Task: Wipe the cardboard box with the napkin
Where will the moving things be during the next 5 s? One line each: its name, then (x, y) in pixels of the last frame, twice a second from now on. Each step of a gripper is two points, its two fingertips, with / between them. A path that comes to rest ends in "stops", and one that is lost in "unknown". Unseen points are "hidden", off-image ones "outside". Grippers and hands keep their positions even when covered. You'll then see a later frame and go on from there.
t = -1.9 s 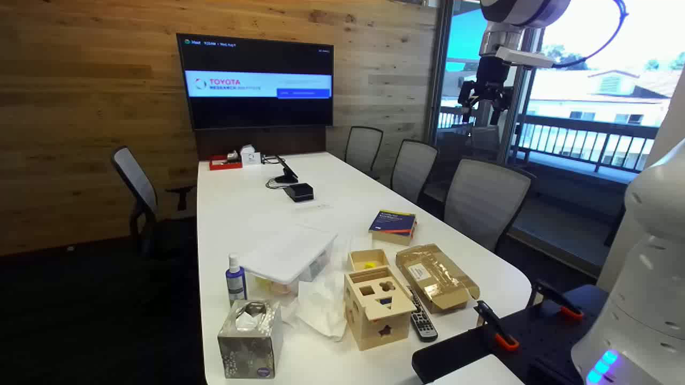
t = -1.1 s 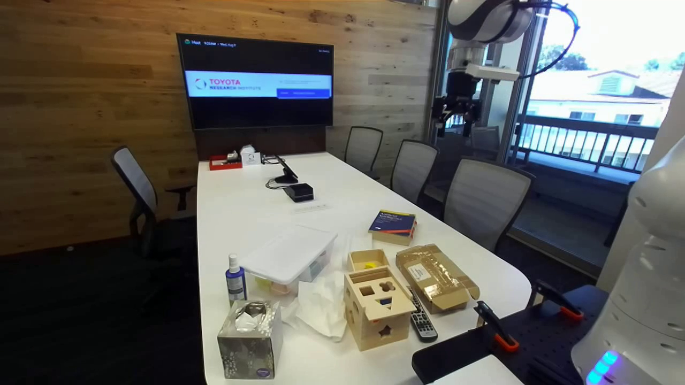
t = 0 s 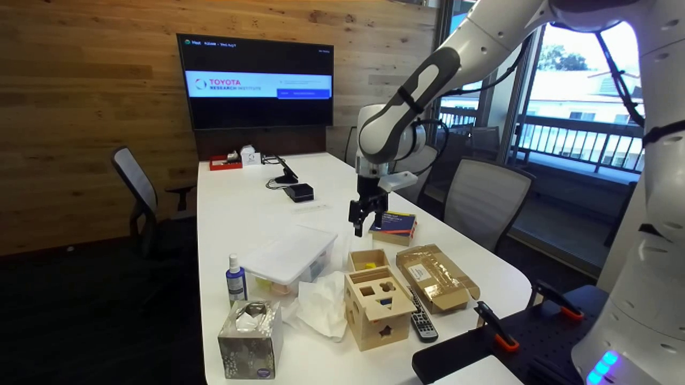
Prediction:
white napkin: (319, 306) (319, 306) (319, 306) (319, 306) (319, 306) (321, 305) (322, 300) (322, 292) (334, 263) (369, 234) (414, 236)
gripper: (377, 226)/(359, 234) (352, 250)/(334, 260) (338, 263)/(320, 276) (336, 275)/(319, 288) (340, 288)/(324, 302) (337, 296)/(325, 306) (331, 297)/(329, 298) (328, 290)/(328, 290) (333, 251)/(333, 251) (370, 223)/(369, 224) (418, 227)/(417, 227)

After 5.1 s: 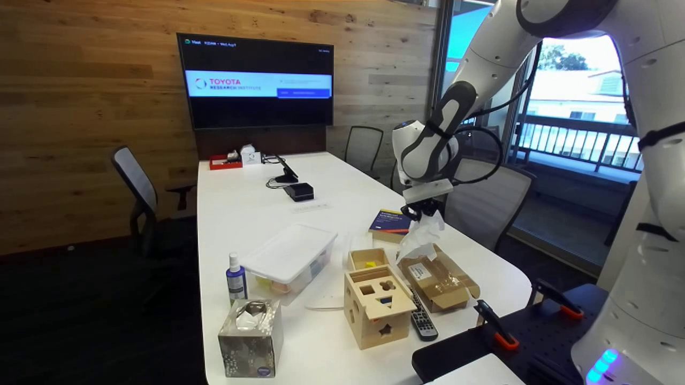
white napkin: (421, 236) (429, 249) (429, 257) (426, 261) (423, 266) (424, 272) (428, 281) (432, 293) (438, 304) (443, 313) (445, 305)
flat brown cardboard box: (437, 277) (437, 277) (437, 280) (439, 284) (440, 288) (444, 298) stops
gripper: (424, 228)/(423, 228) (443, 243)/(443, 243) (430, 256)/(430, 256) (421, 259)/(421, 259) (428, 268)/(427, 268) (434, 276)/(434, 276) (436, 284)/(435, 284) (441, 297)/(441, 297) (454, 313)/(453, 313) (465, 321)/(464, 321) (470, 306)/(470, 306)

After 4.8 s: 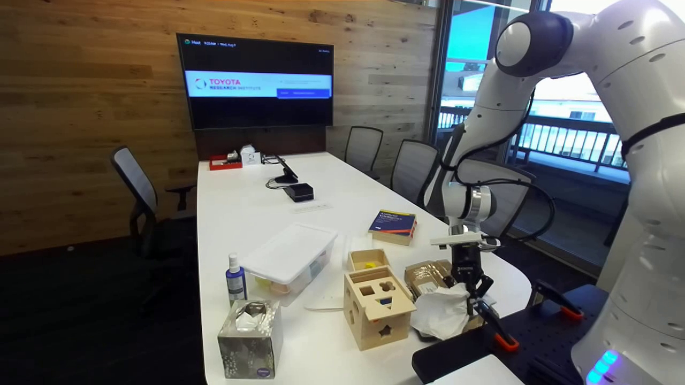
white napkin: (444, 311) (446, 297) (442, 287) (435, 286) (428, 286) (428, 290) (439, 298) (441, 307) (450, 305) (455, 290) (450, 275)
gripper: (470, 314)/(469, 314) (466, 295)/(465, 295) (457, 281)/(456, 281) (441, 270)/(441, 270) (422, 272)/(422, 272) (436, 291)/(436, 291) (449, 302)/(448, 302) (462, 311)/(461, 311) (472, 305)/(471, 305) (476, 281)/(476, 281) (463, 264)/(463, 264)

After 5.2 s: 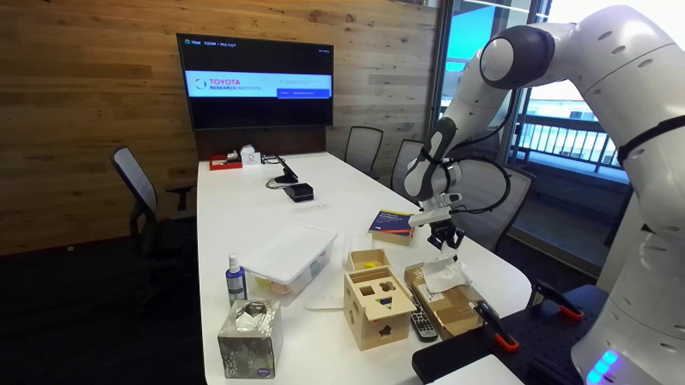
white napkin: (446, 271) (427, 251) (408, 228) (374, 233) (343, 251) (317, 267) (294, 278) (291, 288) (297, 296) (305, 304) (311, 310)
gripper: (455, 260)/(454, 260) (434, 246)/(434, 246) (411, 221)/(411, 221) (379, 221)/(378, 221) (343, 239)/(343, 239) (316, 256)/(316, 257) (290, 271)/(290, 271) (283, 281)/(283, 281) (288, 290)/(288, 290) (297, 302)/(297, 302) (302, 308)/(302, 308)

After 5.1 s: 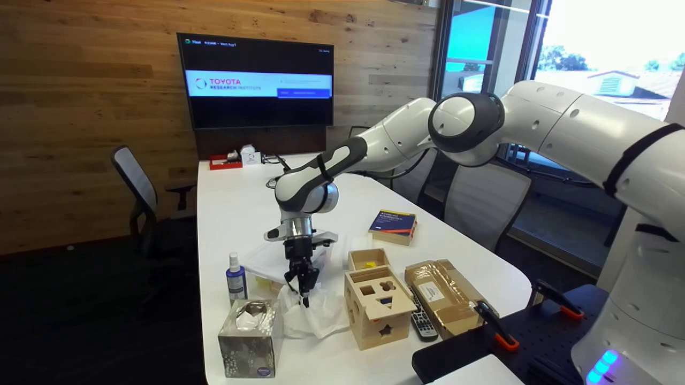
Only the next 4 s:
gripper: (303, 308)/(304, 308) (312, 307)/(314, 307) (307, 301)/(320, 297) (302, 280)/(317, 278) (302, 241)/(308, 246) (312, 211)/(310, 220) (338, 192)/(328, 201) (367, 190)/(350, 200) (391, 202)/(370, 212)

